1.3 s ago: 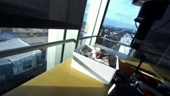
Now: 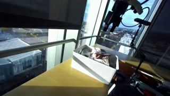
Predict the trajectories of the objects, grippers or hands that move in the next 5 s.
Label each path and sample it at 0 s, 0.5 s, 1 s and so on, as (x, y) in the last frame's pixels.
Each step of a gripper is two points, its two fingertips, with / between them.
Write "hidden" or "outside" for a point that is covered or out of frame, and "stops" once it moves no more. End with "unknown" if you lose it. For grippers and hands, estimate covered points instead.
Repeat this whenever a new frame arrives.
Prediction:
peach cloth: (101, 56) (101, 57) (102, 58) (102, 58) (100, 55) (98, 52) (94, 42) (83, 36) (70, 61) (58, 86) (57, 87)
gripper: (111, 32)/(105, 31) (103, 42)/(96, 42) (102, 53)/(95, 54) (102, 60)/(96, 63) (98, 67)/(94, 69) (98, 55)/(97, 56) (97, 28)/(97, 28) (90, 7)/(89, 7) (71, 35)/(70, 36) (78, 42)/(72, 45) (92, 35)/(85, 37)

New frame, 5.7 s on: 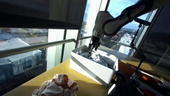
purple checkered shirt: (98, 62) (98, 63) (100, 64) (99, 62) (96, 52) (93, 37) (86, 31) (56, 48) (65, 46) (72, 61) (74, 75)
off-white cloth: (89, 56) (89, 57) (91, 57) (92, 56) (97, 41) (98, 17) hidden hidden (46, 5) (82, 21) (87, 45)
gripper: (95, 51)/(90, 54) (97, 60)/(92, 64) (97, 63)/(95, 66) (98, 58)/(97, 58) (99, 40)/(98, 40) (98, 12)/(98, 12) outside outside outside (85, 20)/(84, 20) (88, 41)/(87, 42)

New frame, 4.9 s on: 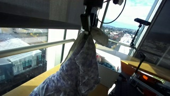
purple checkered shirt: (74, 73) (69, 87) (63, 89) stops
off-white cloth: (88, 41) (85, 67) (86, 81) stops
dark teal cloth: (104, 68) (104, 68) (104, 68) (104, 68) (104, 68) (104, 68) (103, 68) (101, 65) (97, 54) (95, 33) (88, 32)
plush radish with green leaves: (95, 59) hidden (95, 59) (95, 59) (95, 59) (94, 59) (93, 59) (92, 58) hidden (92, 58) (92, 58)
gripper: (88, 39)/(87, 39) (90, 52)/(88, 55) (95, 37)/(89, 40) (101, 43)/(95, 45) (104, 56)/(98, 60) (100, 67)/(94, 70) (98, 68)/(94, 71) (96, 66)/(95, 66) (95, 49)/(95, 49) (94, 24)/(94, 24) (84, 19)/(84, 19)

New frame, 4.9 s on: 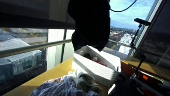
dark teal cloth: (90, 23) (82, 58) (78, 74) (75, 83) stops
pink cloth: (100, 67) (100, 67) (100, 67) (100, 67) (100, 67) (100, 67) (100, 67) hidden (99, 65) (94, 56) (87, 47)
white ribbed sock: hidden hidden hidden hidden hidden hidden hidden hidden hidden (90, 54) (82, 45)
gripper: (88, 13)/(88, 13) (79, 46)/(79, 46) (80, 53)/(74, 57) (88, 40)/(79, 42) (98, 45)/(91, 47) (103, 57)/(97, 60) (104, 70)/(98, 75) (103, 71)/(99, 75) (101, 69)/(99, 70) (98, 49)/(96, 50) (93, 33)/(91, 33)

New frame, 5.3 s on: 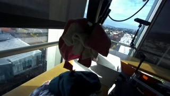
pink cloth: (83, 43) (80, 69) (78, 79) (80, 83) (82, 86) stops
white ribbed sock: (78, 40) (74, 63) (77, 73) (79, 81) (80, 89) (81, 91) stops
plush radish with green leaves: (92, 58) hidden (92, 58) (92, 58) (92, 58) (92, 58) (92, 58) (91, 58) (91, 58) (90, 57) (88, 45)
gripper: (90, 32)/(88, 33) (88, 53)/(86, 56) (88, 65)/(86, 67) (86, 64)/(81, 70) (92, 35)/(85, 37) (98, 41)/(91, 43) (96, 53)/(90, 56) (99, 58)/(93, 61) (98, 61)/(94, 63) (94, 58)/(93, 58) (91, 45)/(89, 45)

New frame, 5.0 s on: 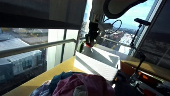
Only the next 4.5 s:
plush radish with green leaves: (88, 45) (86, 35) (91, 54) (97, 75) (102, 79) stops
gripper: (91, 45)/(89, 45) (91, 35)/(89, 35) (97, 48)/(95, 50) (101, 51)/(96, 58) (100, 41)/(95, 45) (98, 39)/(93, 41) (94, 49)/(89, 52) (93, 56)/(88, 59) (95, 64)/(90, 66) (94, 66)/(89, 69)

